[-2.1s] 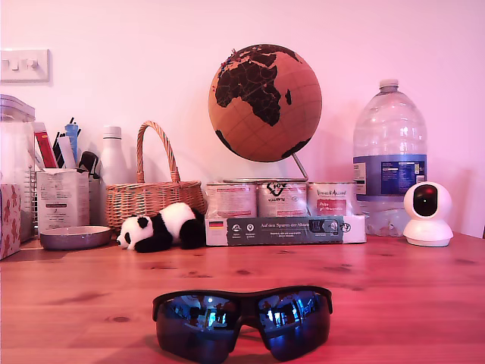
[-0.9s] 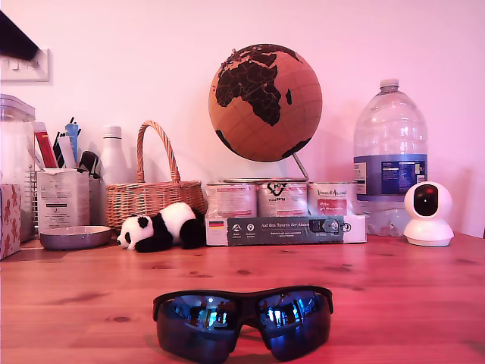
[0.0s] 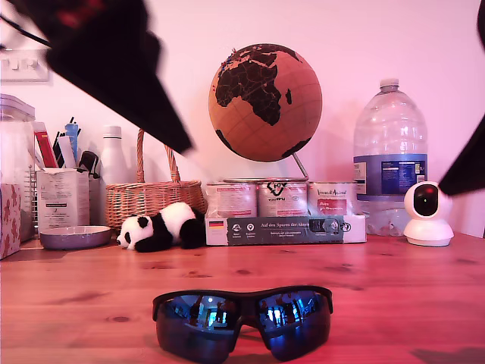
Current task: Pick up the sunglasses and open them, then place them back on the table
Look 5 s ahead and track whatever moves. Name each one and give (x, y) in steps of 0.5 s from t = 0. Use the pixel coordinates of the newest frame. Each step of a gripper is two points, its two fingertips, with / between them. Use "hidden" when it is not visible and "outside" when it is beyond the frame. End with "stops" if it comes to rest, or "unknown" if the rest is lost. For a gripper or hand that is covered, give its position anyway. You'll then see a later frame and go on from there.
black sunglasses with blue lenses: (243, 323) (243, 323) (243, 323) (243, 323) (244, 323) (247, 326) (244, 327) (242, 302) (258, 243) (275, 224) (283, 219)
robot's left gripper: (186, 149)/(185, 147) (225, 220)/(219, 227) (241, 277)/(238, 292) (255, 309)/(254, 328) (256, 311)/(257, 330) (265, 328)/(266, 339) (247, 331)/(245, 340) (232, 316)/(226, 326) (229, 223)/(220, 230) (234, 218)/(221, 226) (242, 212)/(230, 220)
robot's right gripper: (442, 190)/(442, 190) (438, 211)/(439, 211) (434, 206)/(434, 206) (433, 205)/(433, 205) (432, 204)/(433, 204) (432, 204)/(432, 204) (420, 192)/(422, 193) (398, 172)/(402, 176) (347, 180)/(357, 195) (301, 168)/(310, 184) (298, 194)/(306, 206)

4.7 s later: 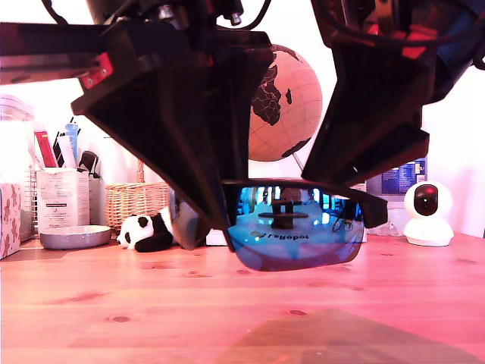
black sunglasses with blue lenses: (277, 222) (286, 217) (283, 218) (280, 218) (279, 224) (263, 281) (247, 336) (247, 337) (247, 337) (252, 332) (260, 331)
robot's left gripper: (236, 216)/(224, 224) (246, 210)/(234, 218) (248, 209)/(236, 217) (251, 207)/(240, 216) (237, 214)/(225, 223) (221, 221)/(204, 229) (219, 217)/(218, 217) (190, 224)/(149, 239) (215, 278)/(175, 296) (205, 308)/(164, 325) (205, 315)/(167, 332)
robot's right gripper: (302, 180)/(310, 194) (295, 207)/(304, 218) (318, 229)/(329, 231) (349, 238)/(361, 237) (385, 240)/(399, 239) (338, 188)/(348, 187) (322, 184)/(331, 186) (318, 181)/(327, 183) (330, 182)/(339, 183) stops

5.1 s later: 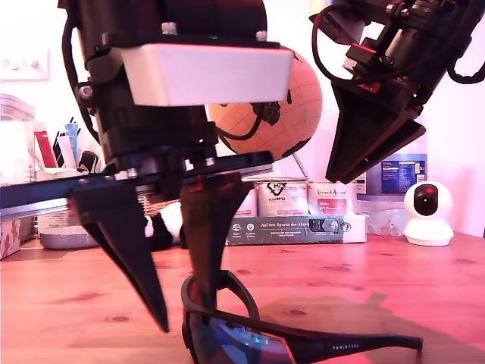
black sunglasses with blue lenses: (262, 331) (262, 331) (262, 331) (262, 330) (280, 295) (311, 239) (341, 183) (345, 171) (346, 171) (340, 173) (312, 193)
robot's left gripper: (207, 315)/(168, 332) (220, 329)/(184, 347) (222, 327)/(188, 345) (222, 340)/(187, 358) (213, 348)/(198, 355) (242, 276)/(230, 284) (288, 210)/(279, 218) (291, 197)/(282, 205) (298, 193)/(289, 202) (283, 193)/(273, 201) (248, 215)/(236, 222)
robot's right gripper: (330, 180)/(339, 182) (330, 181)/(339, 182) (330, 181)/(339, 182) (330, 181)/(339, 182) (337, 184)/(351, 188) (326, 176)/(341, 186) (299, 152)/(317, 170) (297, 156)/(314, 173) (330, 186)/(349, 194) (373, 201)/(392, 200) (387, 169)/(403, 163)

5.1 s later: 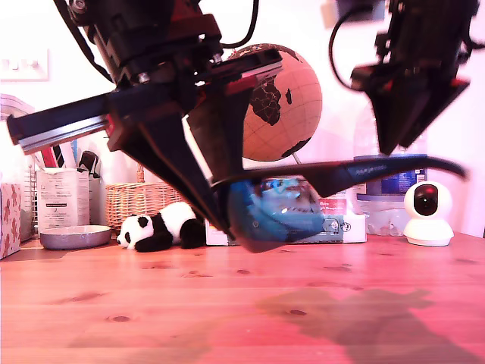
black sunglasses with blue lenses: (306, 198) (285, 200) (284, 254) (265, 284) (242, 301) (242, 309) (262, 303) stops
robot's left gripper: (239, 219)/(226, 226) (227, 222)/(217, 229) (231, 268)/(221, 275) (209, 291)/(197, 297) (185, 313)/(172, 318) (200, 305)/(153, 325) (223, 190)/(201, 209) (190, 174)/(190, 174) (165, 60)/(165, 60) (79, 71)/(79, 71) (39, 91)/(39, 91)
robot's right gripper: (388, 156)/(403, 149) (444, 168)/(464, 161) (453, 106)/(455, 105) outside outside outside outside outside outside outside outside

